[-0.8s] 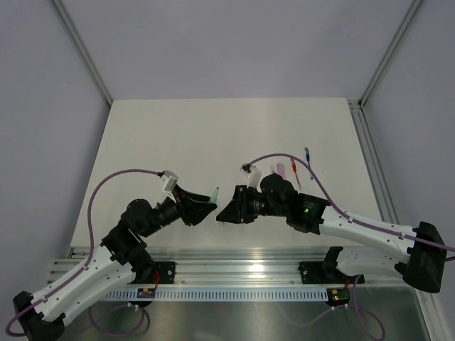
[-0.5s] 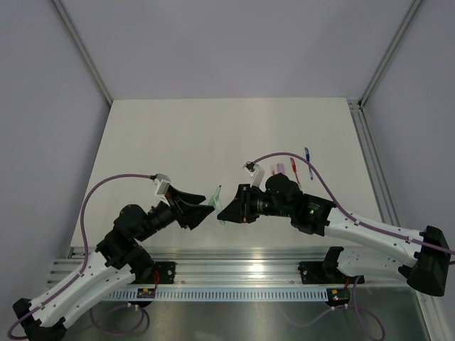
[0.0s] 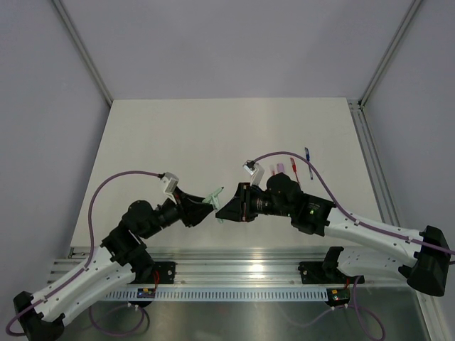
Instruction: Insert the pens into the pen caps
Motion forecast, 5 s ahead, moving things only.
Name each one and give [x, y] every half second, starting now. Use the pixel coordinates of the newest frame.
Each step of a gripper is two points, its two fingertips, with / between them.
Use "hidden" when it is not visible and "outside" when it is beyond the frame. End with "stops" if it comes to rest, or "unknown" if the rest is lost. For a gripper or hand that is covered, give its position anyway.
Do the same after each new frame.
green highlighter pen: [213, 196] [217, 200] [219, 201] [219, 201] [219, 202] [218, 201] [217, 202] [213, 204] [214, 206] stops
translucent green pen cap: [218, 212] [220, 216] [221, 218] [222, 219] [222, 219] [221, 218] [222, 218] [223, 207] [223, 200] [222, 198] [220, 203]
robot's left gripper: [209, 200]/[215, 205] [209, 200]/[217, 207] [213, 206]/[217, 210] [215, 209]/[219, 216] [213, 206]/[218, 213] [216, 207]/[220, 211] [217, 207]/[220, 210] [213, 212]/[215, 215] [214, 214]/[215, 217] stops
robot's right gripper: [217, 214]/[220, 214] [219, 218]/[222, 218] [221, 221]/[223, 220] [223, 221]/[226, 220] [222, 220]/[225, 220] [220, 221]/[223, 220] [221, 221]/[224, 220] [230, 203]/[234, 202] [225, 192]/[229, 191] [224, 190]/[227, 189] [219, 196]/[222, 196]

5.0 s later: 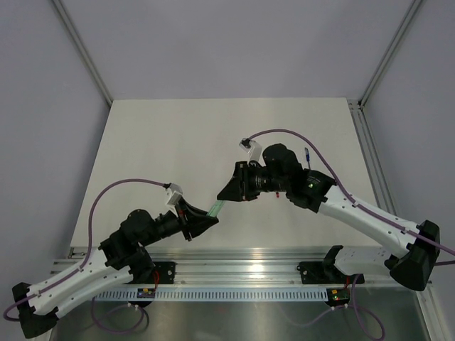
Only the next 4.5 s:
green highlighter pen: [215, 210] [215, 210] [213, 213] [212, 214] [211, 213] [215, 217] [230, 194] [238, 191] stops
translucent green pen cap: [220, 202] [217, 204] [215, 207] [213, 209] [213, 207] [215, 211] [230, 189] [237, 186] stops
robot's left gripper: [216, 216]/[218, 218] [219, 216]/[220, 219] [216, 219]/[218, 221] [215, 220]/[217, 222] [214, 217]/[216, 219] [214, 208]/[220, 214] [196, 197]/[210, 210] [179, 202]/[200, 212] [172, 201]/[193, 211] [164, 184]/[186, 197]
robot's right gripper: [219, 196]/[222, 195] [214, 197]/[217, 197] [212, 201]/[215, 200] [208, 204]/[211, 203] [209, 201]/[212, 200] [212, 205]/[215, 204] [228, 178]/[232, 179] [235, 180]/[238, 180] [231, 179]/[245, 178] [265, 151]/[285, 146]

